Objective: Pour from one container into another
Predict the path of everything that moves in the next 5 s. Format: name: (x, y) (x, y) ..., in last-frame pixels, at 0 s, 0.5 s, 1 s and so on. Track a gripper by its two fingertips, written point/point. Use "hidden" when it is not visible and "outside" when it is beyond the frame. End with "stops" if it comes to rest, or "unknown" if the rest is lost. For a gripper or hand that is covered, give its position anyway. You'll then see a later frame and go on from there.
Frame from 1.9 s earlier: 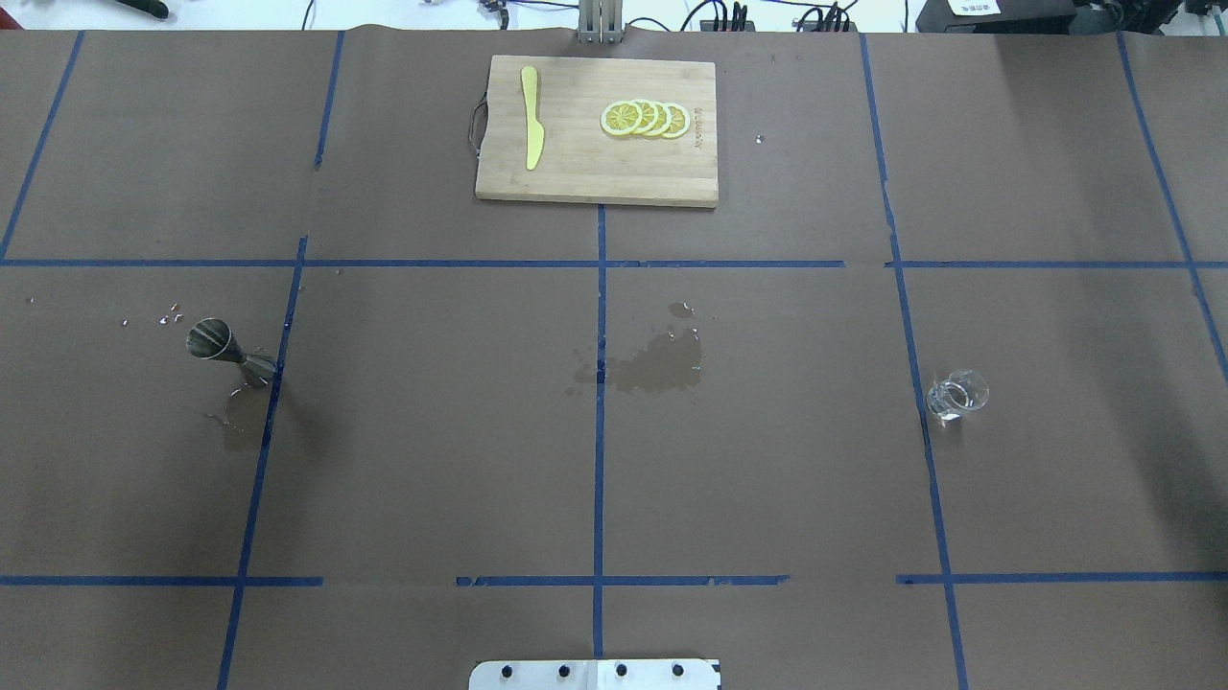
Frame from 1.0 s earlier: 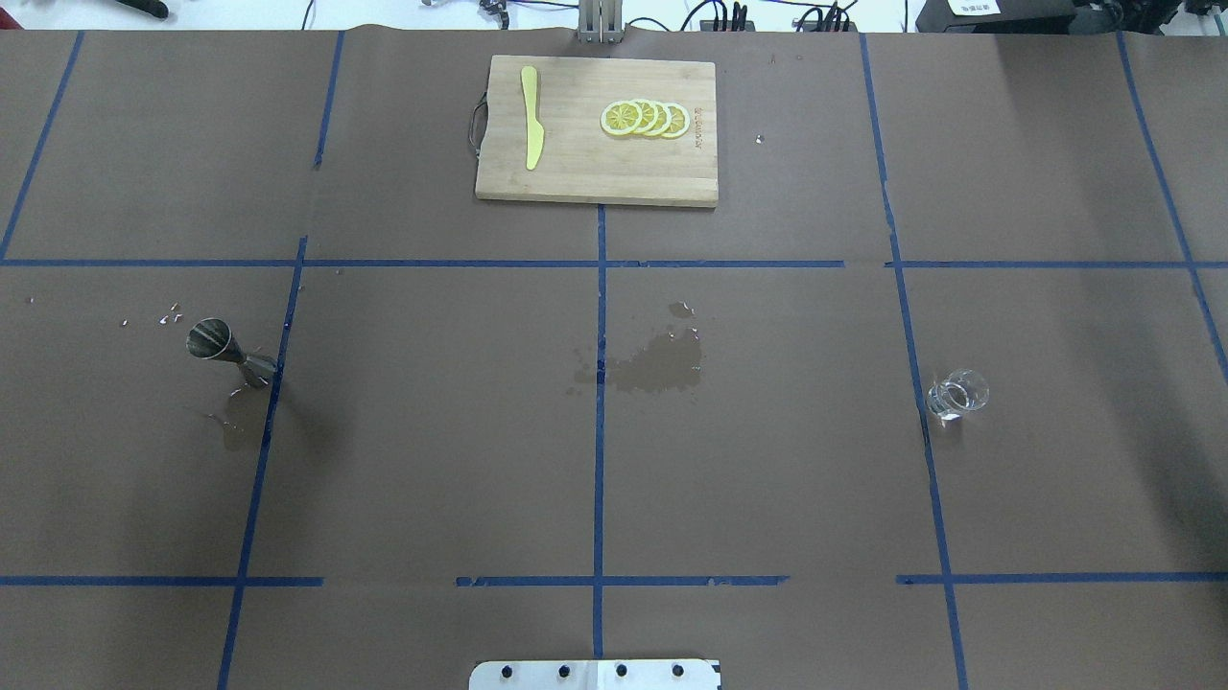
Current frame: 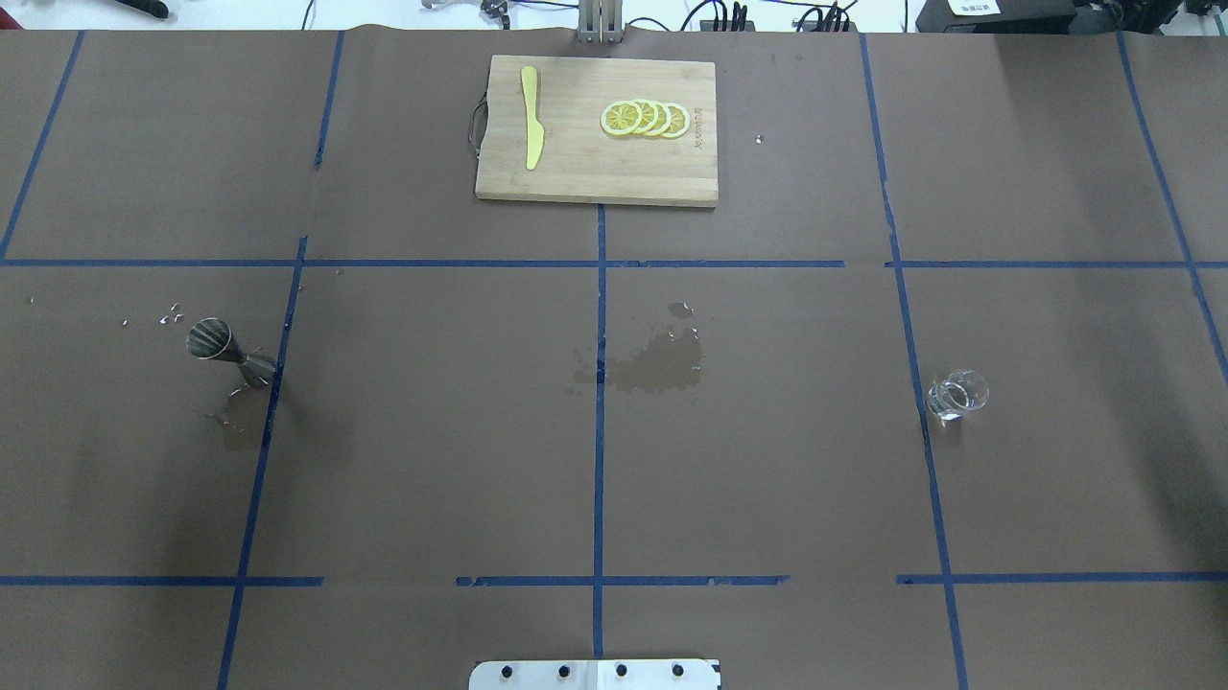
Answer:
robot's left gripper: outside outside (86, 277)/(144, 293) (152, 258)/(220, 274) (144, 278)/(226, 290) (150, 340)/(231, 345) (158, 368)/(235, 368) (191, 373)/(263, 374) (189, 368)/(257, 368) (180, 351)/(247, 350) (198, 346)/(257, 346)

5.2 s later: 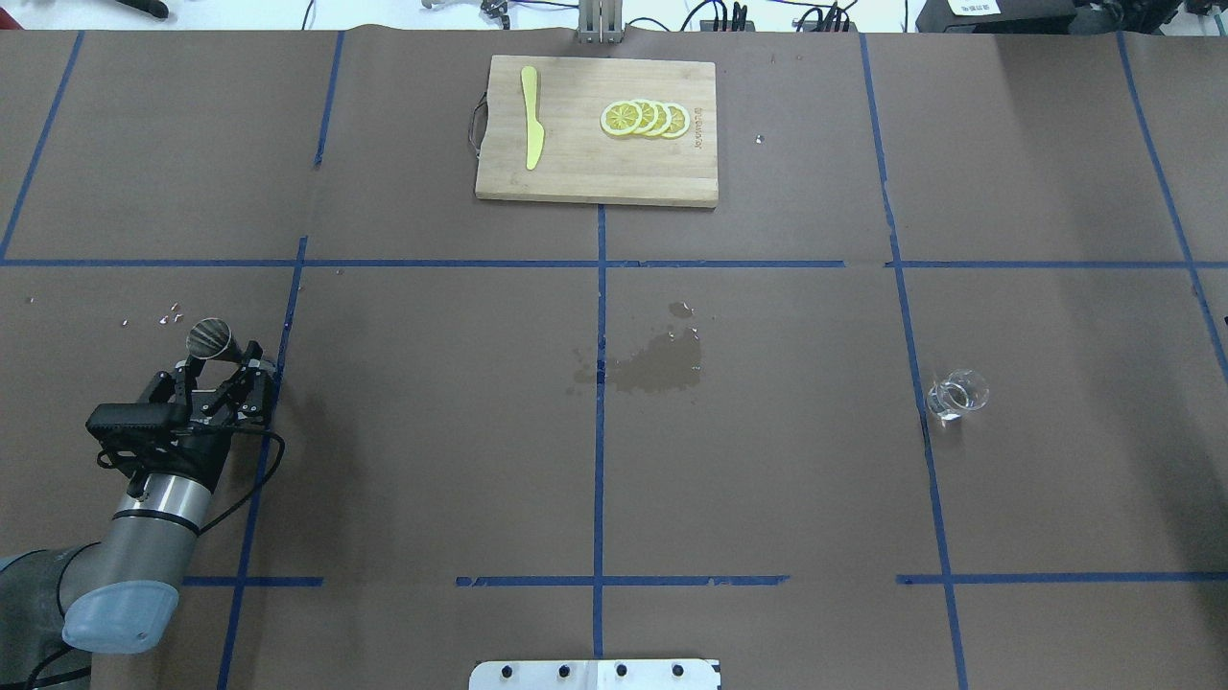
steel double jigger: (232, 355) (232, 355) (232, 355) (235, 353) (236, 347) (258, 338) (350, 327) (394, 316) (431, 305) (459, 299) (471, 303)
robot's left gripper: (202, 346)/(255, 346) (215, 346)/(257, 345) (222, 346)/(256, 346) (232, 346)/(259, 346) (238, 343)/(254, 343) (253, 333)/(270, 335) (356, 323)/(371, 325) (407, 313)/(424, 315) (441, 296)/(457, 299) (468, 295)/(485, 298) (477, 302)/(493, 305)
robot's right gripper: outside outside outside outside outside outside (1171, 293)/outside (1071, 300)/(1129, 281) (980, 332)/(1041, 319) (927, 368)/(993, 355) (918, 397)/(993, 380)

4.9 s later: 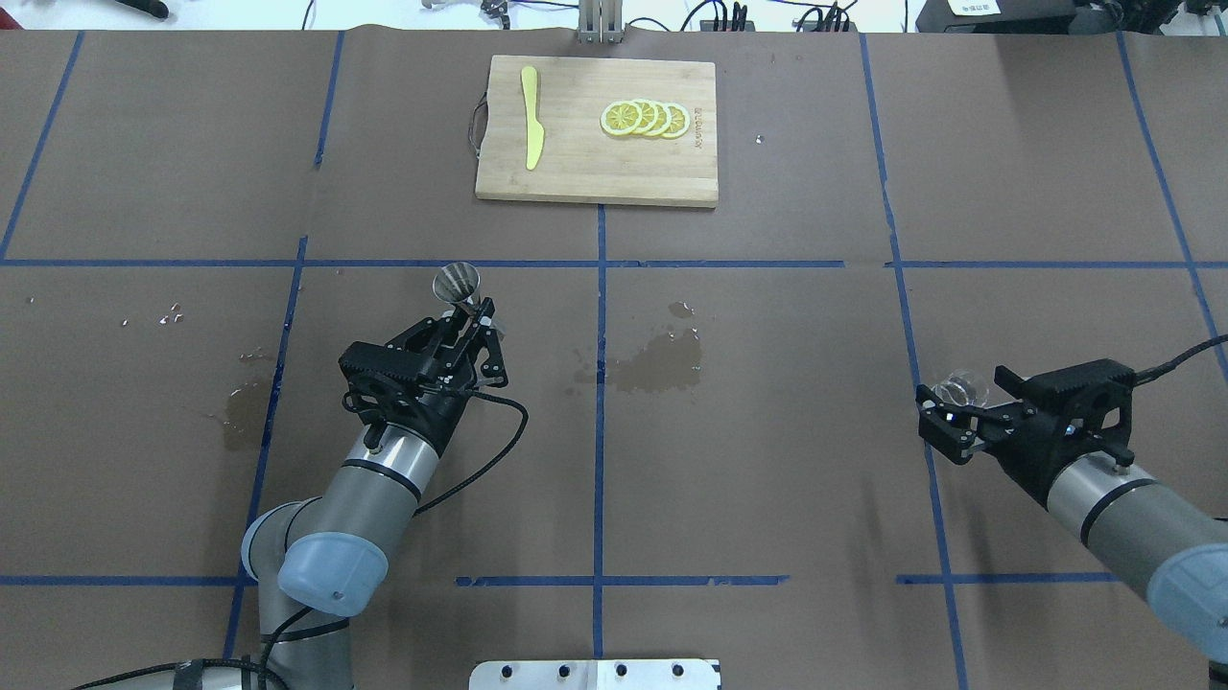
steel double jigger: (466, 303) (498, 304) (507, 301) (518, 299) (518, 299) (518, 299) (522, 302) (526, 305) (539, 310) (565, 318) (577, 321)
small clear glass measuring cup: (957, 397) (957, 397) (957, 397) (957, 397) (957, 397) (957, 396) (946, 379) (935, 362) (882, 340) (779, 313) (722, 298)
robot's left gripper: (475, 300)/(491, 304) (503, 302)/(519, 307) (519, 297)/(535, 303) (521, 297)/(537, 302) (522, 298)/(537, 303) (522, 297)/(538, 303) (522, 297)/(538, 302) (523, 298)/(539, 304) (548, 313)/(564, 320) (570, 322)/(584, 330) (579, 321)/(593, 331)
robot's right gripper: (919, 394)/(993, 377) (927, 412)/(1001, 405) (928, 419)/(1000, 415) (910, 423)/(981, 418) (913, 398)/(983, 396) (912, 389)/(976, 388) (911, 383)/(960, 382) (909, 364)/(948, 361) (861, 330)/(902, 324) (738, 304)/(780, 293) (675, 294)/(719, 279)

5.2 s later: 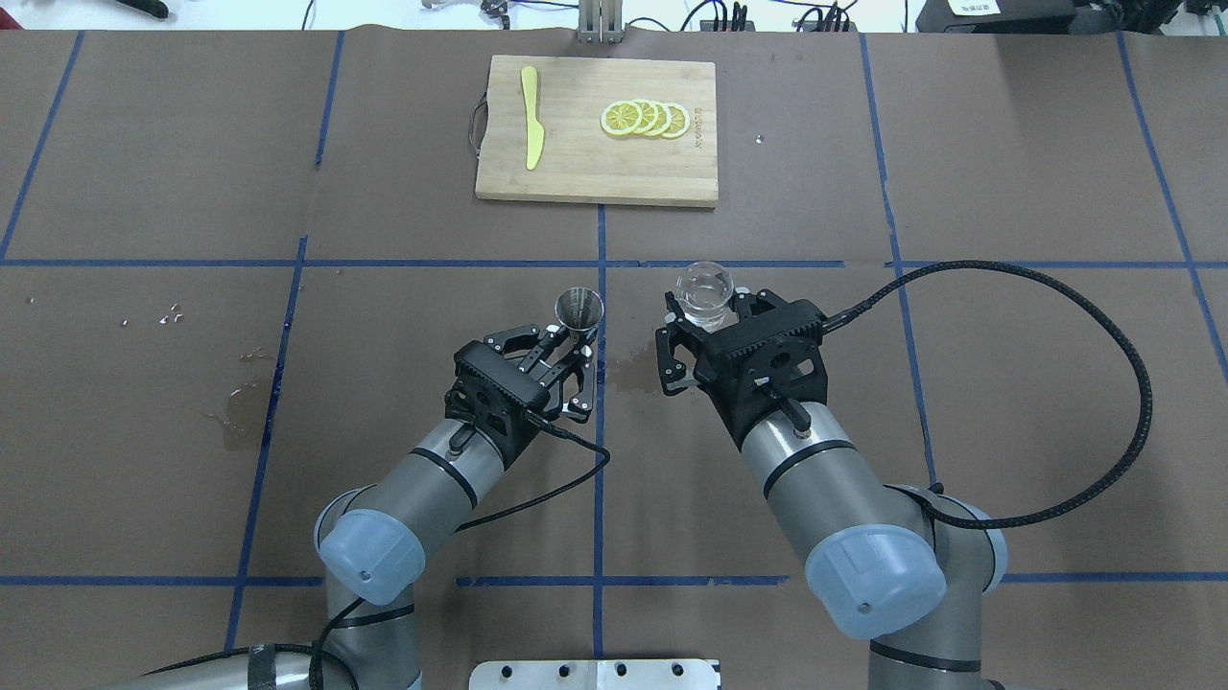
steel double jigger: (579, 322) (593, 326) stops
small clear glass measuring cup: (704, 293) (670, 285) (659, 281) (648, 277) (640, 274) (645, 273) (648, 271) (646, 266) (643, 261) (646, 261) (642, 272)
robot's right gripper: (665, 296)/(709, 278) (645, 291)/(689, 268) (633, 284)/(676, 260) (626, 280)/(668, 253) (631, 278)/(670, 249) (645, 280)/(678, 246) (649, 276)/(676, 239) (652, 270)/(672, 230) (654, 263)/(670, 222) (660, 262)/(672, 220) (649, 275)/(668, 236)

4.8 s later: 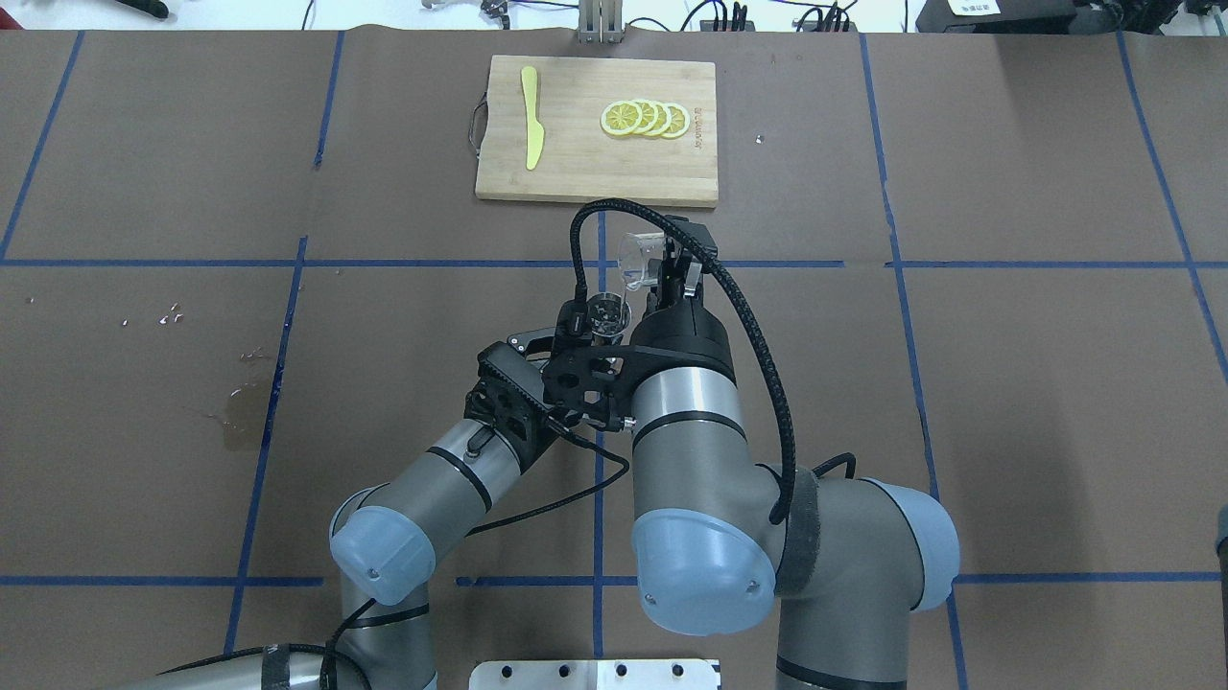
steel double jigger: (604, 328) (598, 327) (581, 325) (522, 322) (350, 332) (220, 334) (153, 352) (155, 376) (170, 395) (185, 410) (202, 414)
small clear glass measuring cup: (649, 261) (637, 283) (677, 284) (804, 302) (912, 324) (918, 326) (914, 325) stops
robot's left gripper: (607, 325)/(621, 336) (602, 324)/(616, 335) (592, 323)/(606, 334) (530, 314)/(545, 324) (364, 321)/(379, 331) (219, 315)/(236, 321) (158, 343)/(174, 347) (160, 365)/(176, 370) (166, 388)/(182, 392) (198, 399)/(214, 403) (215, 405)/(230, 409)
robot's right gripper: (658, 262)/(672, 221) (631, 287)/(663, 253) (652, 277)/(700, 259) (784, 300)/(832, 288) (873, 317)/(919, 306) (877, 319)/(923, 308) (873, 319)/(918, 307) stops

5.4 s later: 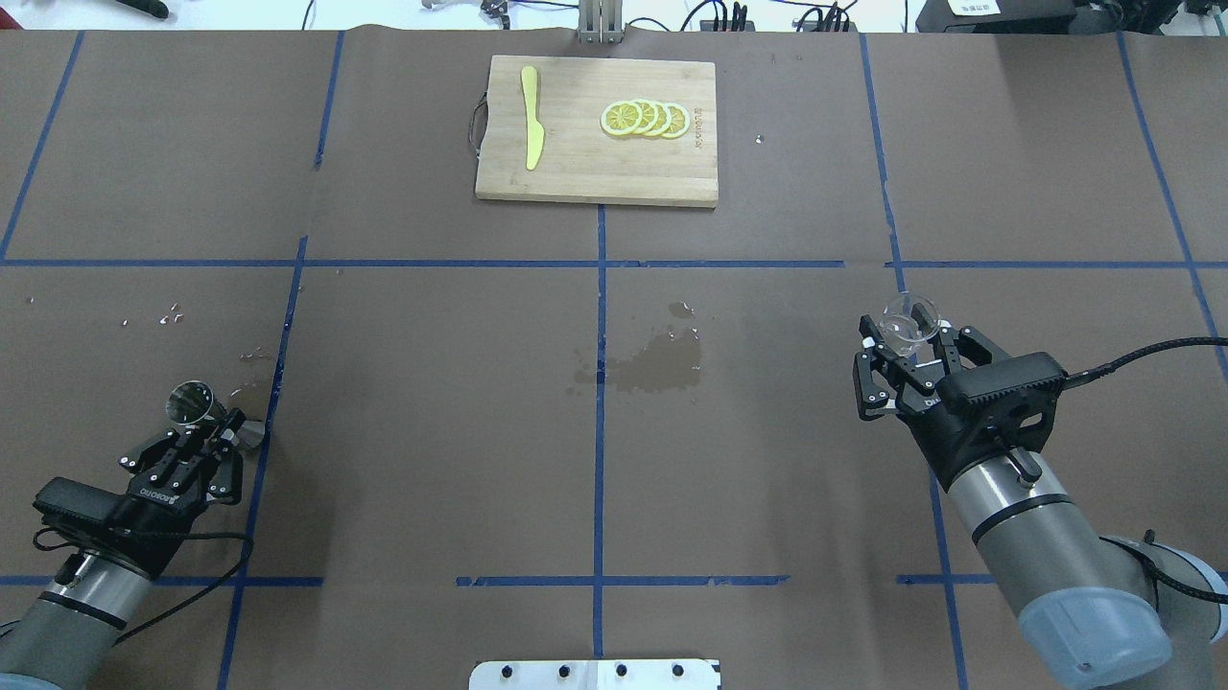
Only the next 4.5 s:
robot's left gripper: (222, 407)/(237, 411) (224, 404)/(240, 408) (218, 397)/(234, 401) (223, 399)/(238, 403) (225, 400)/(240, 404) (223, 399)/(245, 406) (221, 397)/(252, 406) (198, 400)/(261, 423) (151, 406)/(214, 440) (128, 438)/(180, 488)

